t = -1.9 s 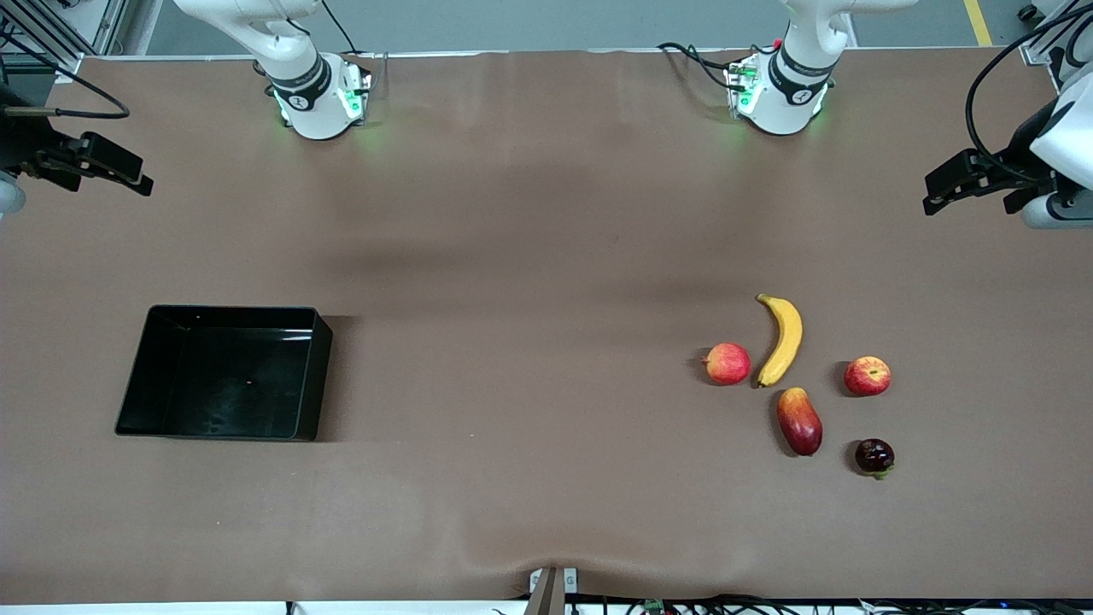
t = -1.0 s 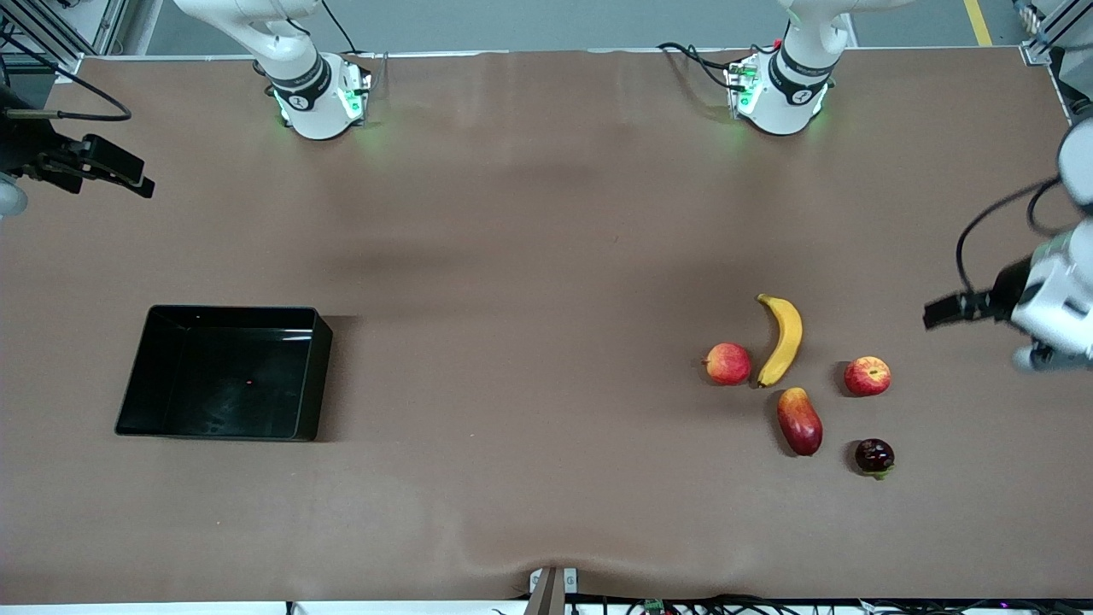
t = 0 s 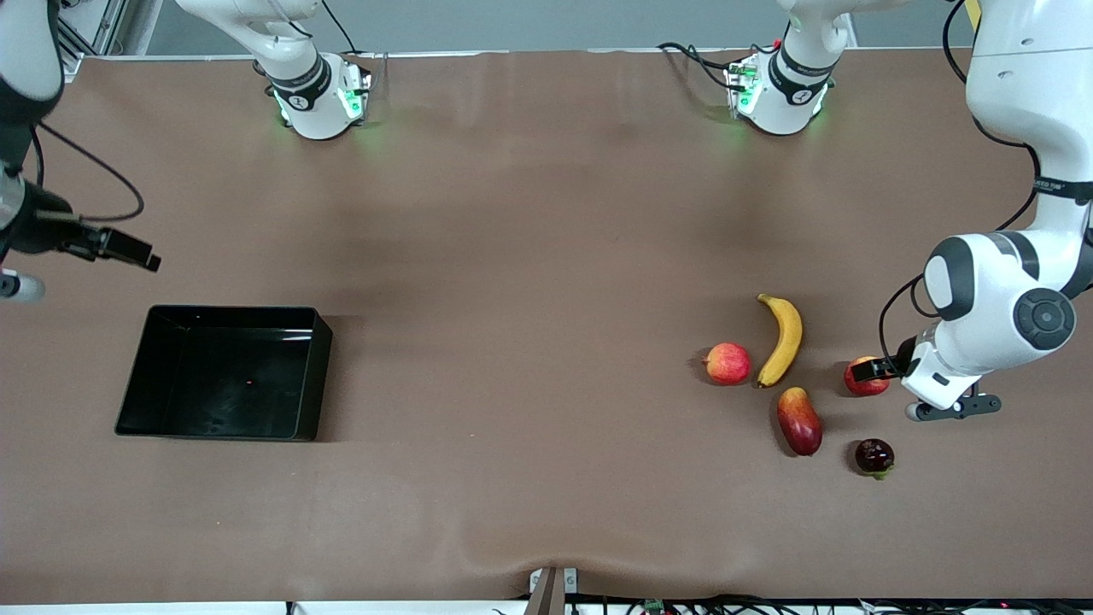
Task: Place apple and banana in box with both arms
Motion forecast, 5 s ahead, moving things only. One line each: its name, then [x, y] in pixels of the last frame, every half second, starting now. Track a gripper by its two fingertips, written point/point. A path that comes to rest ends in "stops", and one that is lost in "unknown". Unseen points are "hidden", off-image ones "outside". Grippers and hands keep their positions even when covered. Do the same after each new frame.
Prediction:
black box: [225, 372] [225, 372] [225, 372] [225, 372] [225, 372] [224, 374] [261, 351] [371, 297] [497, 262] [566, 278] [588, 297]
red apple: [868, 376] [868, 376] [867, 376] [865, 377] [865, 383] [859, 389] [825, 378] [785, 349] [748, 328] [713, 314] hidden
robot's left gripper: [858, 378]/[905, 371] [850, 380]/[896, 373] [844, 379]/[890, 372] [842, 380]/[885, 373] [849, 386]/[884, 381] [841, 391]/[881, 389] [811, 385]/[852, 381] [759, 350]/[801, 339] [732, 331]/[775, 323] [691, 314]/[733, 308] [667, 308]/[708, 300]
robot's right gripper: [98, 256]/[155, 265] [111, 327]/[163, 333] [103, 370]/[151, 374] [120, 377]/[165, 378] [139, 378]/[162, 379] [147, 383]/[149, 384] [172, 376]/[174, 376] [271, 330]/[272, 330] [419, 273]/[420, 272] [478, 283]/[480, 283] [505, 306]/[506, 306]

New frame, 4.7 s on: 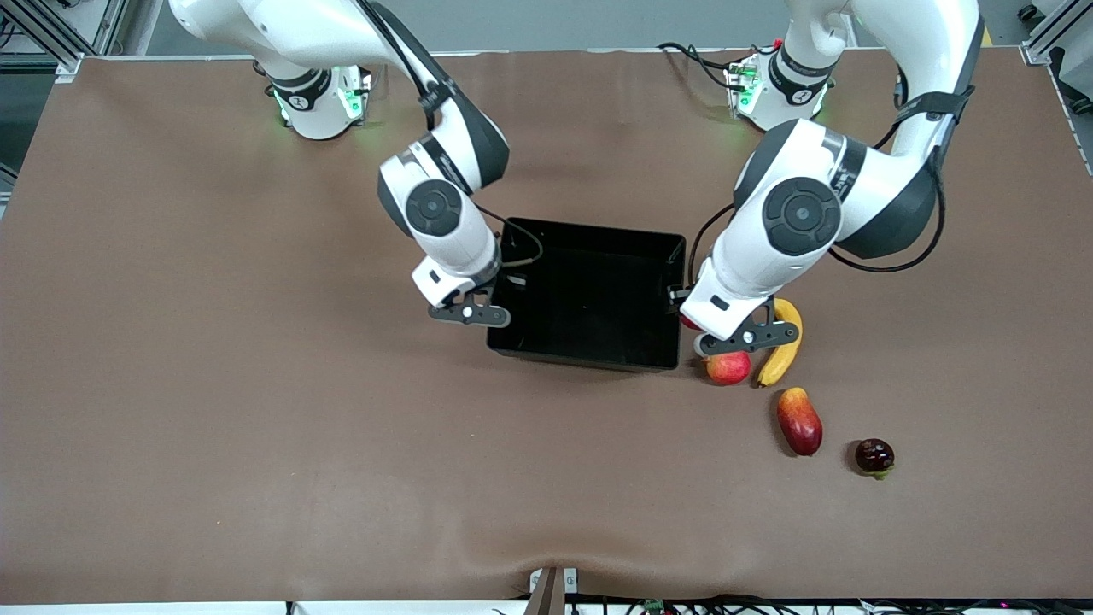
red apple: [697, 307] hidden hidden hidden hidden [634, 309] stops
yellow banana: [784, 338] [784, 338] [784, 338] [784, 338] [784, 338] [784, 338] [784, 338] [784, 338] [780, 339] [778, 324] [740, 311]
robot's left gripper: [678, 310]/[720, 303] [655, 309]/[693, 298] [616, 311]/[650, 299] [612, 307]/[644, 296] [610, 317]/[650, 304] [685, 329]/[735, 312] [779, 337]/[828, 327] [773, 341]/[817, 339] [771, 339]/[791, 338] [776, 320]/[796, 321] [743, 308]/[765, 309]
robot's right gripper: [500, 296]/[501, 296] [505, 306]/[513, 306] [473, 306]/[515, 311] [364, 324]/[415, 328] [251, 334]/[304, 334] [165, 287]/[220, 288] [109, 231]/[168, 233] [65, 187]/[130, 190] [69, 170]/[139, 170] stops

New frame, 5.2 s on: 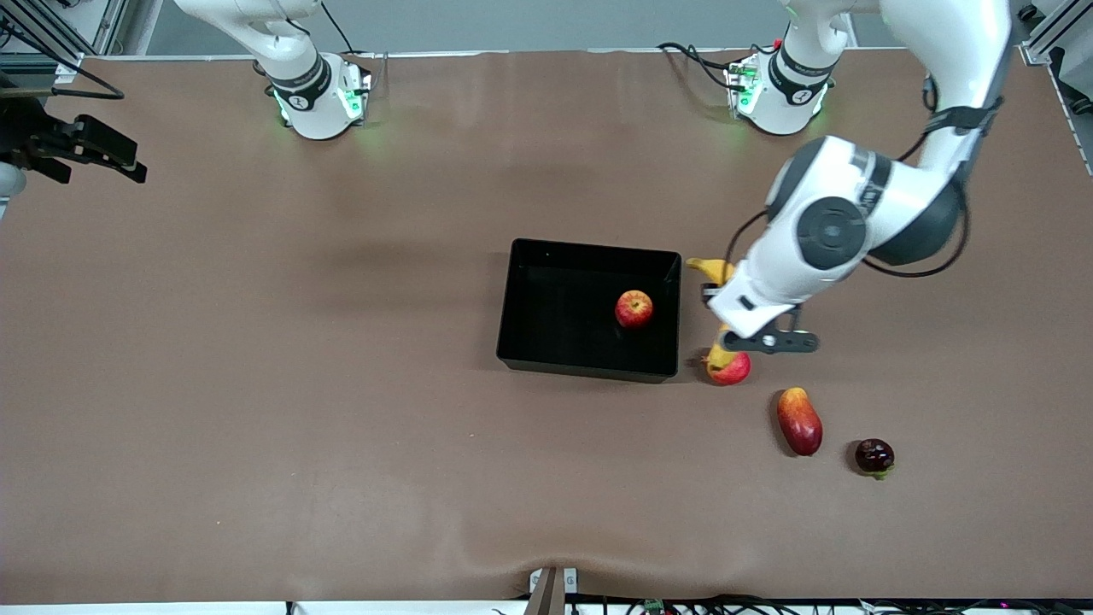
yellow banana: [722, 309] [673, 307] [624, 304] [579, 303] [564, 311] [552, 318] stops
robot's left gripper: [719, 307]/[741, 308] [635, 299]/[656, 299] [630, 307]/[650, 307] [575, 297]/[593, 299] [551, 301]/[569, 302] [548, 313]/[569, 314] [615, 353]/[669, 351] [764, 328]/[831, 317] [861, 261]/[941, 256] [880, 241]/[958, 240] [898, 204]/[971, 199]
robot's right gripper: [72, 177]/[142, 176] [74, 177]/[143, 176] [74, 177]/[143, 176] [74, 177]/[143, 177] [74, 177]/[144, 177] [73, 174]/[142, 174] [62, 167]/[130, 169] [72, 171]/[140, 171] [66, 170]/[134, 171] [44, 174]/[112, 178] [44, 183]/[113, 187]

